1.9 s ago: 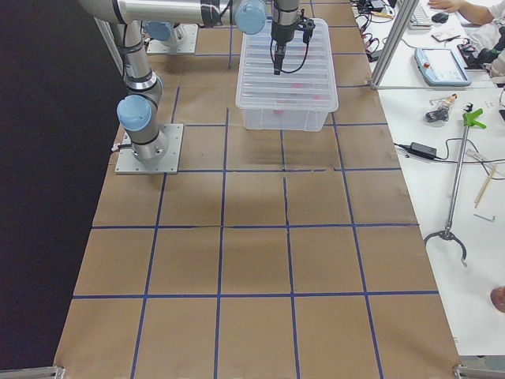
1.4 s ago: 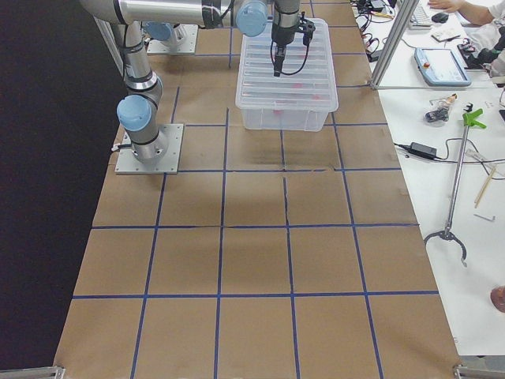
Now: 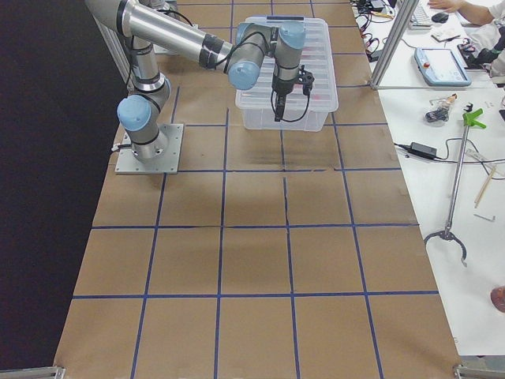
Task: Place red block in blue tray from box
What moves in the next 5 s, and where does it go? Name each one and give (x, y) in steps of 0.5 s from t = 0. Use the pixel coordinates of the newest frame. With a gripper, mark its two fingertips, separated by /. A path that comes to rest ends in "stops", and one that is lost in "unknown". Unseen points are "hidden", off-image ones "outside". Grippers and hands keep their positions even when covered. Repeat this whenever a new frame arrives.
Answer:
clear plastic box lid: (286, 62) (286, 72) (286, 82) (286, 92) stops
right black gripper (near arm): (278, 122)/(279, 118) (277, 134)/(279, 130) (277, 147)/(279, 143) (277, 159)/(279, 155) (278, 139)/(279, 135) (279, 116)/(280, 112) (279, 92)/(280, 88) (279, 71)/(279, 68) stops

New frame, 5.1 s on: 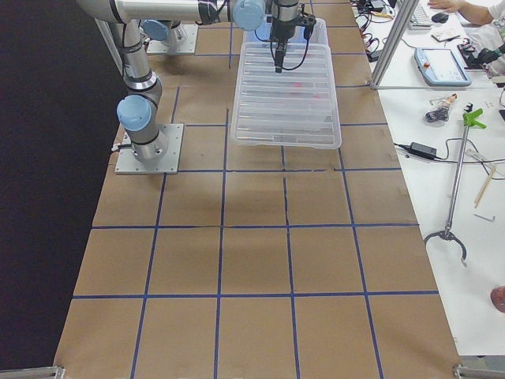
clear plastic box lid: (286, 94) (286, 94) (286, 94) (286, 94) (286, 94) (286, 93) (286, 86) (286, 79) (286, 74) (286, 68) (286, 62)
right black gripper (near arm): (279, 73)/(279, 69) (280, 84)/(281, 81) (281, 96)/(282, 93) (281, 115)/(282, 111) (278, 153)/(279, 149) (275, 181)/(277, 177) (275, 166)/(277, 162) (275, 151)/(276, 147) (278, 137)/(280, 133) (283, 123)/(284, 119) (287, 108)/(288, 104)

